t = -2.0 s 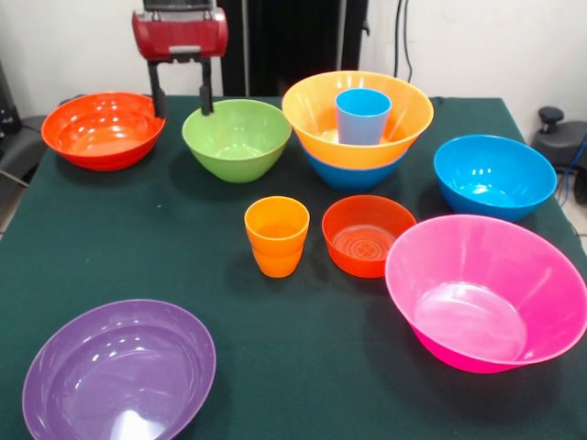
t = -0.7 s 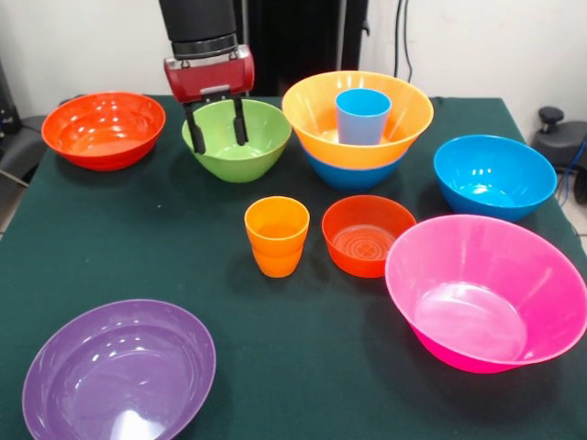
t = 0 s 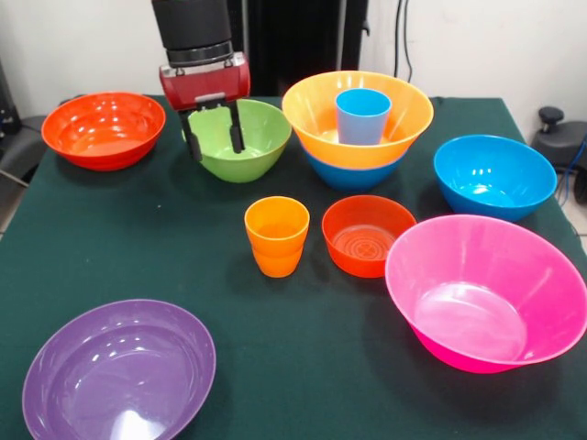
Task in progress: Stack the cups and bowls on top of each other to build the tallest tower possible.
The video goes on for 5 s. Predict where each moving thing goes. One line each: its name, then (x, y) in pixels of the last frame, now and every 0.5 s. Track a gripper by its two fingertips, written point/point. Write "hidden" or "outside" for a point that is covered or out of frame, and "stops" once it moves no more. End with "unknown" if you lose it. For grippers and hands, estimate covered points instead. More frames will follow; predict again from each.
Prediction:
gripper: (239, 153)/(208, 160) (253, 160)/(223, 168) (247, 153)/(218, 160) (208, 138)/(180, 147) (195, 158)/(167, 169) (211, 181)/(184, 193) (202, 178)/(174, 190) (176, 150)/(147, 160) (199, 142)/(170, 153) (221, 145)/(194, 157) (218, 144)/(192, 156)

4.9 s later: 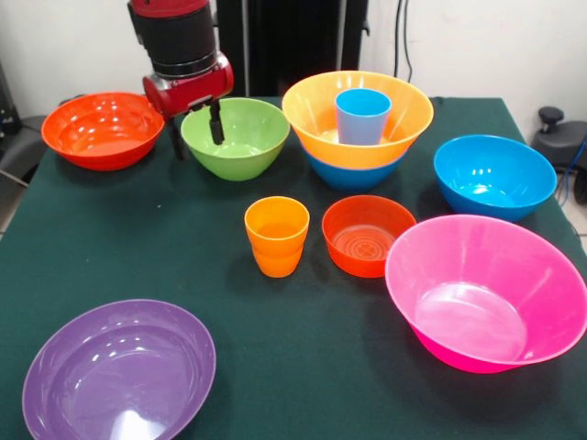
green bowl: (236, 137) (236, 137) (236, 137) (237, 136) (239, 134) (245, 132) (259, 127) (236, 123) (198, 113) (195, 81) (249, 48)
gripper: (219, 145)/(193, 157) (214, 143)/(189, 155) (224, 147)/(199, 159) (241, 154)/(218, 167) (238, 153)/(214, 165) (246, 160)/(223, 172) (242, 160)/(236, 163) (209, 141)/(209, 141) (161, 125)/(161, 125) (140, 90)/(140, 90) (198, 49)/(198, 49)

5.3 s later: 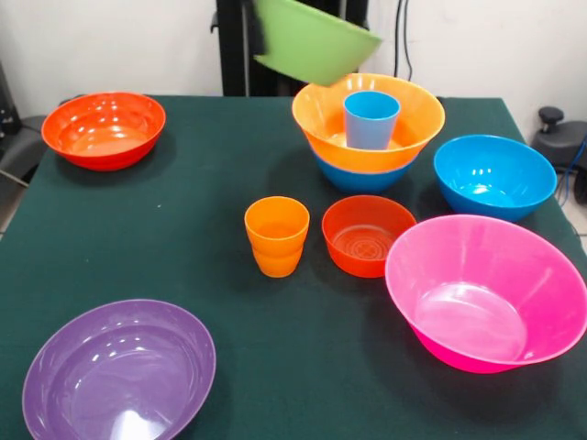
green bowl: (314, 38) (382, 38) (382, 41) (366, 50) (373, 52) (383, 56) (394, 67) (404, 72) (401, 73) stops
gripper: (268, 49)/(268, 49) (358, 53)/(358, 53) (355, 54)/(355, 54) (333, 65)/(333, 65) (337, 71)/(337, 71) (347, 74)/(347, 74) (359, 89)/(359, 89) (371, 94)/(371, 94) (368, 96)/(368, 96) (363, 97)/(363, 97) (363, 96)/(363, 96)

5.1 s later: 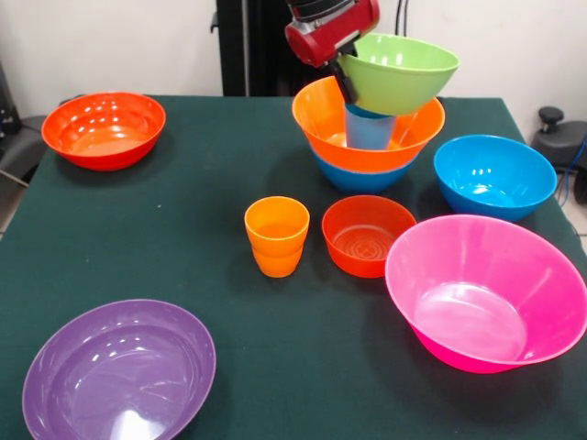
green bowl: (396, 72) (388, 73) (379, 74) (376, 75) (367, 78) stops
gripper: (362, 95)/(362, 95) (354, 96)/(354, 96) (344, 98)/(344, 98) (341, 98)/(341, 98) (357, 90)/(331, 108) (357, 90)/(331, 108) (359, 89)/(333, 106) (350, 84)/(323, 101) (346, 79)/(319, 95) (331, 53)/(302, 70) (301, 32)/(268, 48)

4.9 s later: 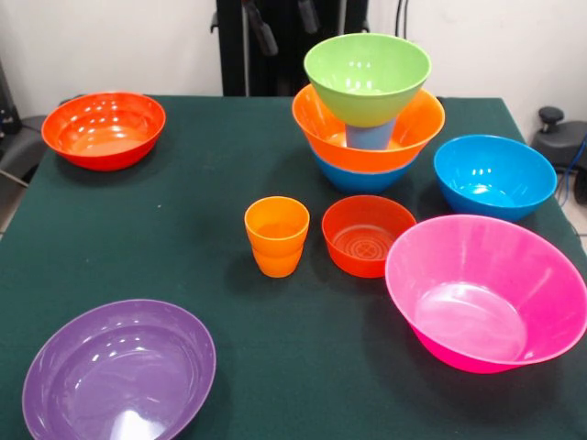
gripper: (315, 33)/(284, 49) (272, 54)/(237, 68) (212, 124)/(173, 136) (215, 161)/(179, 174) (223, 170)/(188, 184) (238, 191)/(202, 206) (264, 215)/(229, 231) (254, 219)/(219, 234) (244, 219)/(209, 233) (241, 219)/(206, 233) (247, 218)/(213, 232)

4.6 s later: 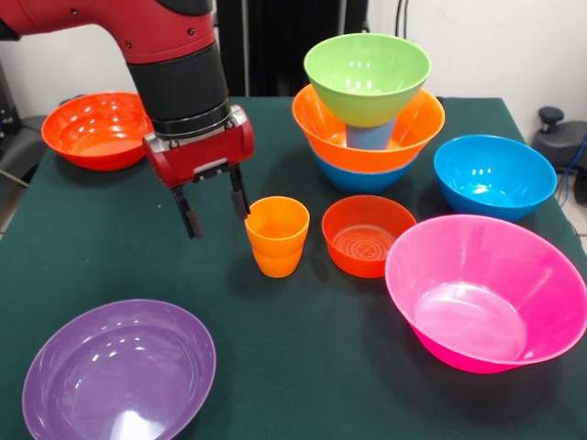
orange cup: (277, 236) (277, 236) (277, 236) (277, 236) (277, 236) (279, 236) (283, 236) (298, 235) (302, 227) (299, 218) (273, 182)
gripper: (243, 219)/(209, 233) (252, 217)/(218, 231) (275, 224)/(243, 238) (284, 228)/(253, 242) (267, 227)/(236, 239) (261, 225)/(231, 237) (293, 225)/(264, 238) (298, 225)/(270, 238) (286, 230)/(280, 233) (286, 234)/(286, 234) (245, 180)/(245, 180)

